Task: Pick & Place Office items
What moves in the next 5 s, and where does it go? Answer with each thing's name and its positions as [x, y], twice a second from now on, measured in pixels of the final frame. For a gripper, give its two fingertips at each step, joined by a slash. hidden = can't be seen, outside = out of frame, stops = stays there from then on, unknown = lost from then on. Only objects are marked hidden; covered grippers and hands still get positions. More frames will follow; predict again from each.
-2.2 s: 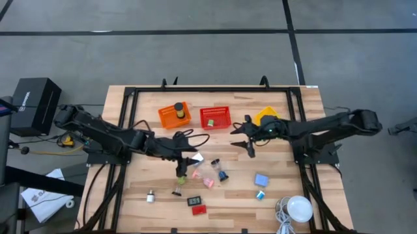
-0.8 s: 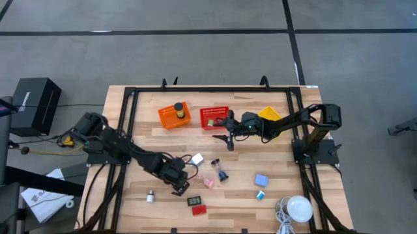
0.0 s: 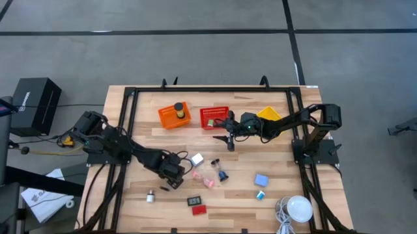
green hourglass with black caps: [169, 181] [168, 178] [167, 178] [167, 177] [167, 176] hidden [168, 112] stops
robot's left gripper: [167, 173]/[174, 179] [169, 168]/[176, 173] [170, 168]/[175, 173] [170, 168]/[176, 173] [172, 164]/[177, 169] [174, 126]/[181, 131] [162, 102]/[171, 104] [162, 104]/[170, 104] [160, 104]/[170, 103] [161, 103]/[171, 103] [172, 108]/[182, 113]

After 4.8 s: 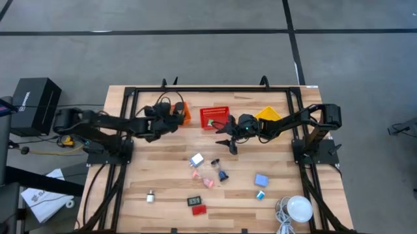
blue and white box: [197, 160] [197, 160] [197, 160] [197, 160] [197, 160] [197, 159] [199, 154] [203, 152] [208, 149] [208, 149] [208, 142]
robot's left gripper: [166, 103]/[177, 106] [181, 121]/[188, 128] [187, 134]/[193, 143] [194, 148]/[198, 157] [196, 153]/[200, 163] [195, 154]/[199, 163] [197, 149]/[201, 157] [201, 139]/[204, 149] [203, 142]/[206, 151] [205, 145]/[209, 154] [207, 142]/[209, 150]
robot's right gripper: [216, 142]/[216, 134] [214, 142]/[214, 134] [216, 157]/[214, 148] [220, 159]/[218, 150] [220, 159]/[218, 150] [220, 159]/[218, 150] [231, 151]/[230, 143] [234, 145]/[233, 137] [233, 148]/[233, 139] [232, 147]/[232, 139] [238, 149]/[238, 141]

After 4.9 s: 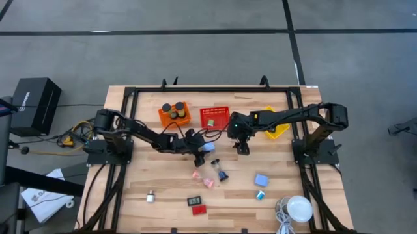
blue and white box: [208, 147] [208, 124] [210, 120] [212, 119] [222, 118] stops
robot's left gripper: [206, 144]/[209, 151] [206, 121]/[210, 129] [210, 115]/[213, 123] [207, 115]/[212, 124] [208, 110]/[213, 119] [201, 114]/[204, 122] [193, 118]/[196, 126] [192, 118]/[195, 126] [194, 124]/[196, 132] [200, 166]/[199, 176] [196, 193]/[195, 203]
robot's right gripper: [234, 148]/[233, 140] [240, 144]/[240, 136] [231, 126]/[232, 117] [225, 131]/[226, 123] [226, 149]/[226, 141] [223, 162]/[223, 154] [219, 158]/[221, 151] [238, 165]/[239, 159] [246, 174]/[245, 166] [238, 171]/[234, 161] [233, 168]/[231, 158]

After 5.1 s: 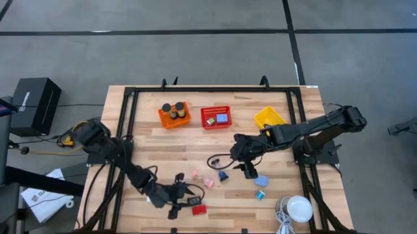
black digital clock: [194, 201] [194, 201] [195, 200] [200, 189] [205, 165] [207, 149] [206, 147] [207, 147] [207, 146] [207, 146] [214, 145]
robot's left gripper: [195, 195]/[194, 205] [192, 195]/[191, 207] [192, 196]/[191, 204] [195, 192]/[194, 199] [202, 157]/[203, 164] [202, 145]/[204, 152] stops
robot's right gripper: [233, 168]/[231, 158] [233, 168]/[231, 158] [233, 168]/[231, 158] [229, 162]/[229, 154] [222, 163]/[220, 155] [214, 157]/[212, 145] [210, 151]/[209, 139] [208, 152]/[207, 141] [208, 149]/[207, 141] stops

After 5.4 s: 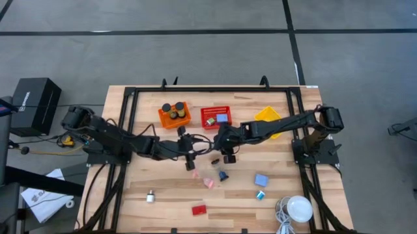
black digital clock: [220, 144] hidden hidden hidden hidden hidden hidden [274, 120] stops
robot's left gripper: [203, 140]/[206, 149] [200, 134]/[203, 143] [200, 134]/[202, 143] [200, 134]/[202, 143] [200, 134]/[202, 143] [200, 134]/[202, 143] [200, 134]/[202, 143] [201, 138]/[203, 146] [201, 152]/[201, 162] [202, 165]/[201, 174] [200, 165]/[199, 176]
robot's right gripper: [217, 149]/[217, 142] [239, 135]/[240, 128] [271, 125]/[272, 118] [275, 123]/[277, 117] [275, 123]/[278, 116] [265, 119]/[269, 113] [241, 143]/[241, 136] [237, 164]/[235, 158] [225, 160]/[223, 154] [218, 165]/[216, 160] [219, 160]/[217, 154]

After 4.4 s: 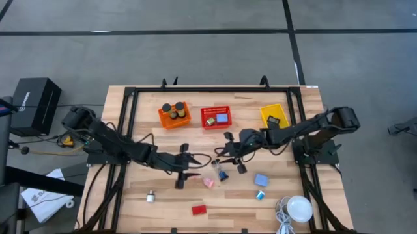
pink hourglass: [203, 179] [203, 179] [204, 179] [204, 178] [201, 173] [190, 154] [173, 125] [169, 120] [167, 120] [165, 120] [164, 120]
robot's left gripper: [202, 164]/[201, 173] [200, 164]/[199, 174] [198, 171]/[197, 181] [198, 172]/[197, 181] [197, 171]/[196, 180] [183, 146]/[183, 155] [170, 118]/[170, 126] [166, 115]/[166, 123] [161, 114]/[161, 122] [159, 113]/[160, 121] [158, 109]/[159, 119]

